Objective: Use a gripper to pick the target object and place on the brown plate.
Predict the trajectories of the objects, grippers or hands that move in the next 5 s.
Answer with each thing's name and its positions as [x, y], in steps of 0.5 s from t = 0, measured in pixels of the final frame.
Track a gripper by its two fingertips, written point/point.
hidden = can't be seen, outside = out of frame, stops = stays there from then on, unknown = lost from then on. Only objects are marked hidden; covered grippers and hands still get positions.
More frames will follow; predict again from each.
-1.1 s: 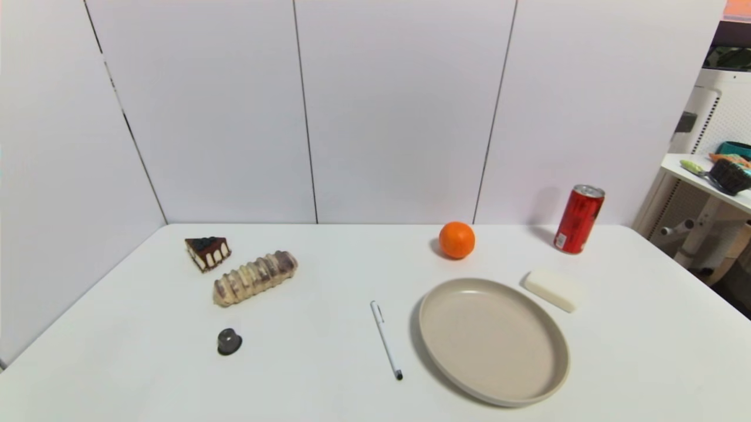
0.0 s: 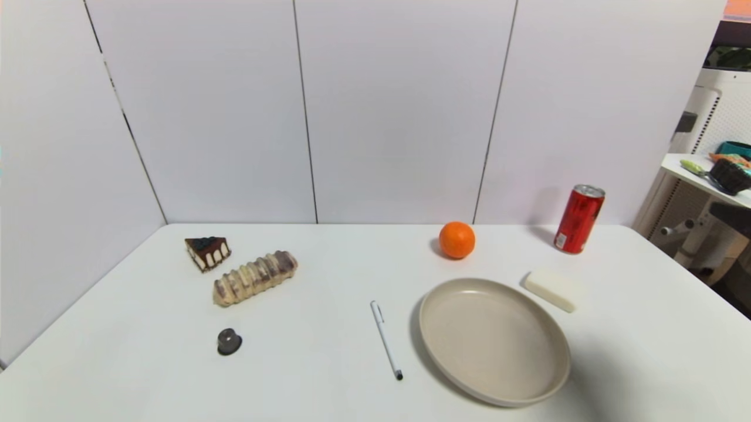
red soda can: [578, 218] [578, 218] [578, 218] [577, 217] [575, 216] [572, 214] [573, 210] [557, 208] [540, 247] [536, 282] [525, 293]
robot's right gripper: [715, 199]/outside [595, 173]/[662, 173] [559, 195]/[612, 195] [553, 200]/[602, 201] [551, 201]/[595, 201] [559, 201]/[585, 201] [560, 198]/[586, 198] [543, 188]/[568, 187] [523, 232]/[550, 227] [514, 267]/[540, 257] [503, 284]/[526, 271]

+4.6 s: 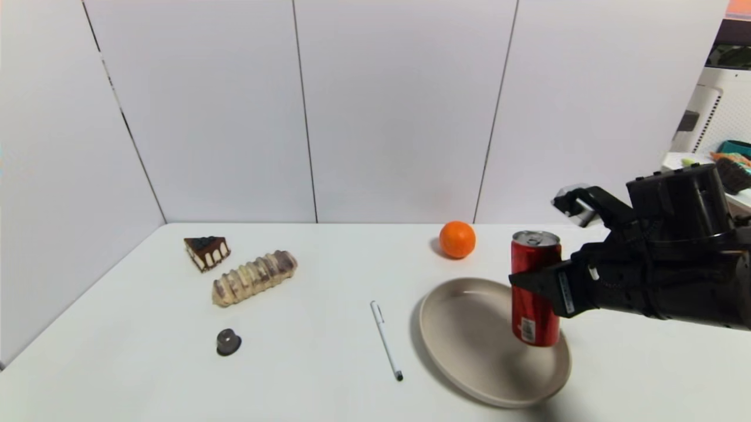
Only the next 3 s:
red soda can: [535, 288] [522, 294] [516, 300] [513, 307] [510, 314] stops
robot's right gripper: [513, 273]/[540, 262] [501, 281]/[524, 268] [500, 300]/[521, 285] [488, 298]/[515, 280] [484, 305]/[520, 280] [537, 308]/[583, 281] [688, 400]/[746, 363]

